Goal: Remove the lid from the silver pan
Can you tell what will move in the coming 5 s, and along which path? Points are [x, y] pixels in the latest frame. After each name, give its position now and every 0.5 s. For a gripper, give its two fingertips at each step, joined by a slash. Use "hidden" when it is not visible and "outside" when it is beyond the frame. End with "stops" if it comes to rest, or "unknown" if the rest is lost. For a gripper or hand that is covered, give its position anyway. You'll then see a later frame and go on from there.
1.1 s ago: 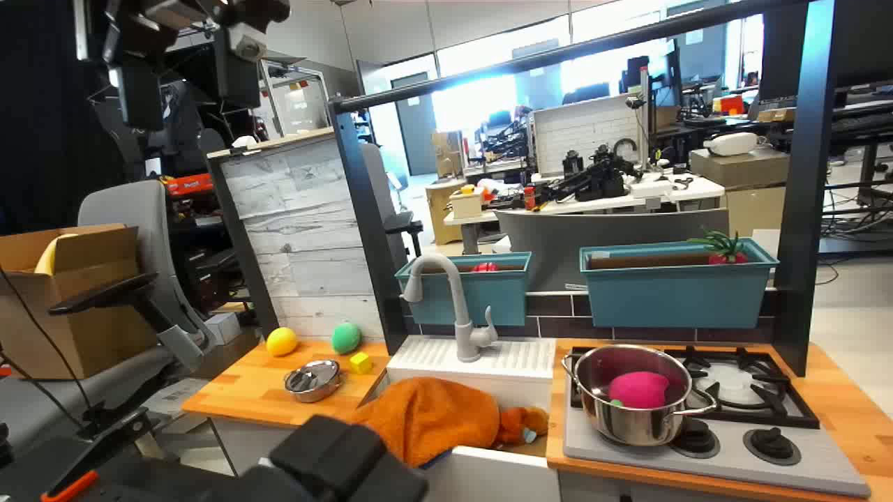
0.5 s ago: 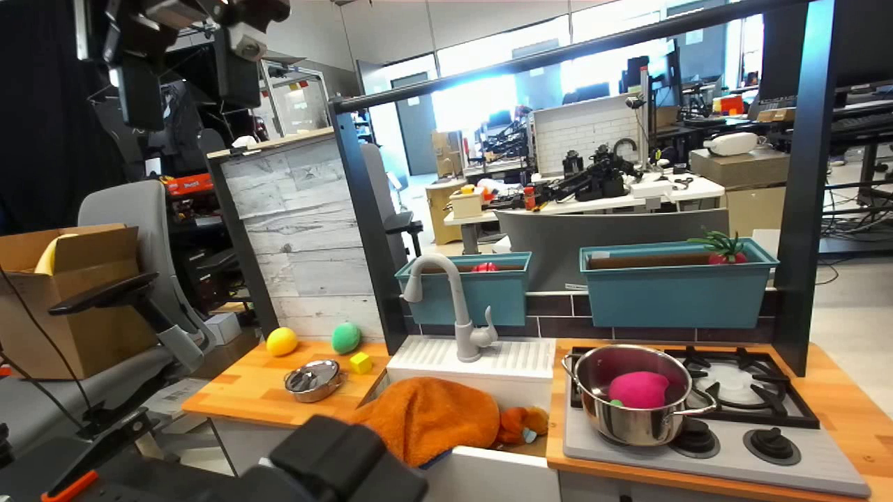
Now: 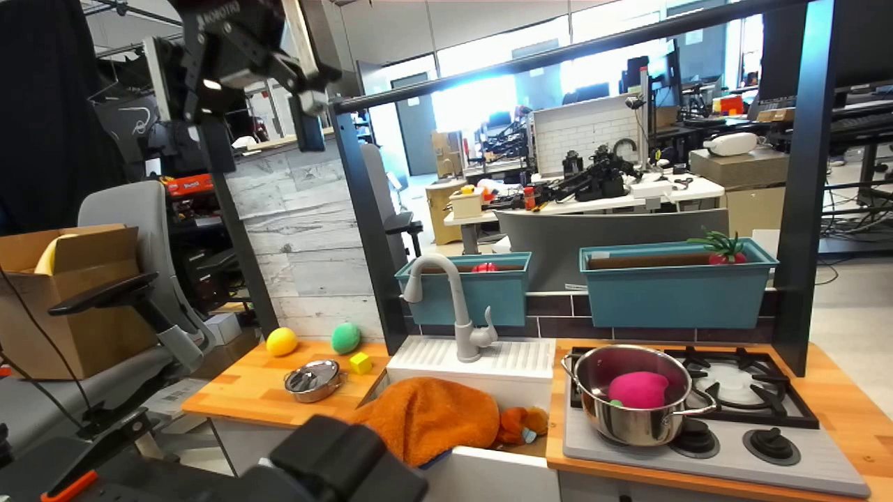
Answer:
small round lid with knob: [313, 375] [313, 375] [313, 375] [313, 375] [314, 374] [315, 374] [306, 371] [296, 368] [288, 360] [321, 335] [340, 328]
small silver pan: [314, 382] [314, 382] [314, 382] [314, 382] [315, 382] [315, 382] [305, 382] [293, 381] stops
gripper: [313, 148]/[229, 169] [314, 242]/[250, 265] [310, 280]/[254, 303] [311, 310]/[261, 331] [317, 341]/[272, 365] [339, 353]/[300, 376] [341, 358]/[315, 373] [327, 359]/[323, 361] [320, 348]/[319, 348] [347, 324]/[346, 324] [377, 326]/[376, 326]

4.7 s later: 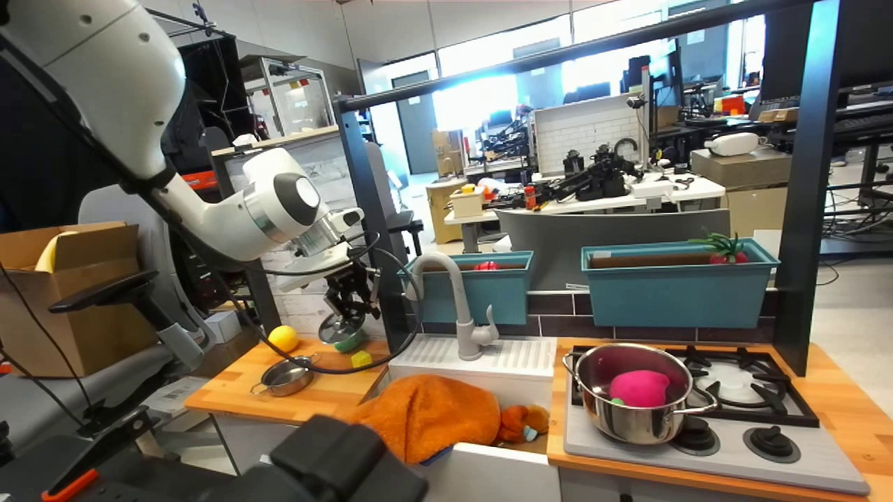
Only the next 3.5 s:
small round lid with knob: [340, 325] [339, 330] [349, 325] [360, 319] [371, 312] [422, 328] [469, 356] [478, 369]
gripper: [376, 316]/[375, 317] [376, 331]/[373, 332] [416, 327]/[393, 336] [422, 324]/[404, 331] [404, 332]/[403, 332] [444, 326]/[444, 326] [506, 365]/[506, 365] [519, 377]/[515, 381]

